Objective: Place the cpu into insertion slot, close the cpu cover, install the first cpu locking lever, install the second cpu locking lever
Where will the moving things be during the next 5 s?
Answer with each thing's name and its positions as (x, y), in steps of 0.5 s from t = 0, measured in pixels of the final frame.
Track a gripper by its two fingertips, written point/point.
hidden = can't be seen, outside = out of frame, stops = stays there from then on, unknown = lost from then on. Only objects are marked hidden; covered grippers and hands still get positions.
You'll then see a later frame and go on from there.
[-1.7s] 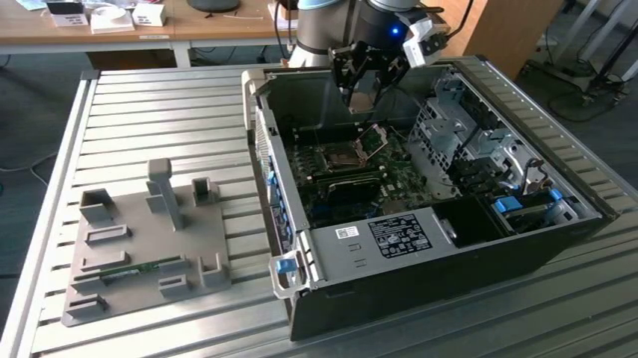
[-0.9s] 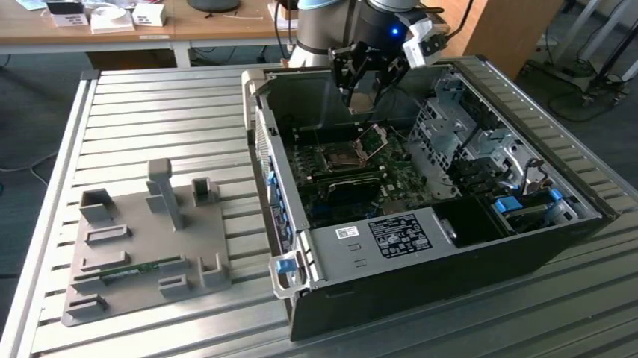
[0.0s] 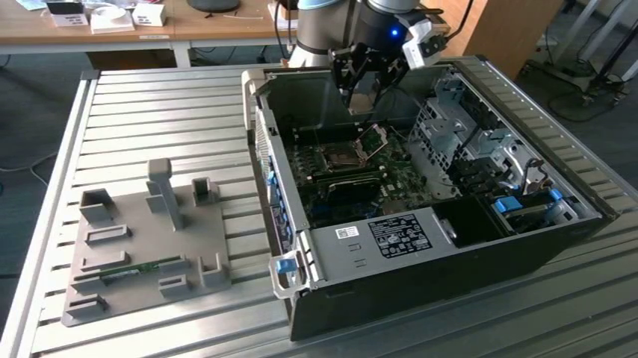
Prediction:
square silver CPU: (361, 103) (361, 104) (360, 105) (360, 106) (360, 107) (359, 109) (359, 110) (358, 112) (358, 114) stops
gripper: (369, 106)/(346, 108) (369, 106)/(346, 109) (369, 106)/(346, 109) (369, 108)/(346, 110) (368, 109)/(346, 111) (368, 109)/(346, 112) (368, 110)/(346, 113) (368, 112)/(345, 115) (367, 115)/(345, 117) stops

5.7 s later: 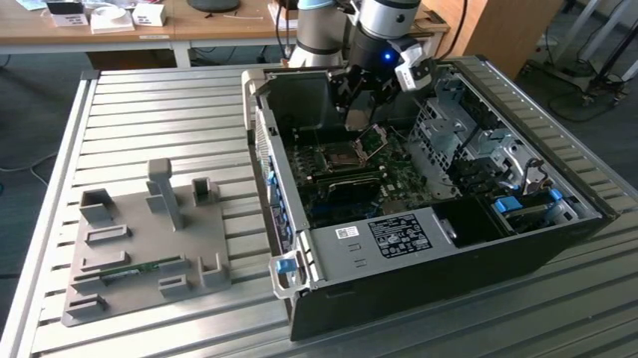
square silver CPU: (357, 120) (356, 123) (355, 125) (354, 127) (353, 128) (353, 129) (352, 132) (350, 135) (349, 137) stops
gripper: (365, 120)/(344, 123) (364, 123)/(342, 125) (363, 126)/(341, 129) (363, 127)/(341, 129) (362, 127)/(341, 130) (362, 129)/(341, 132) (361, 131)/(339, 134) (359, 135)/(338, 137) stops

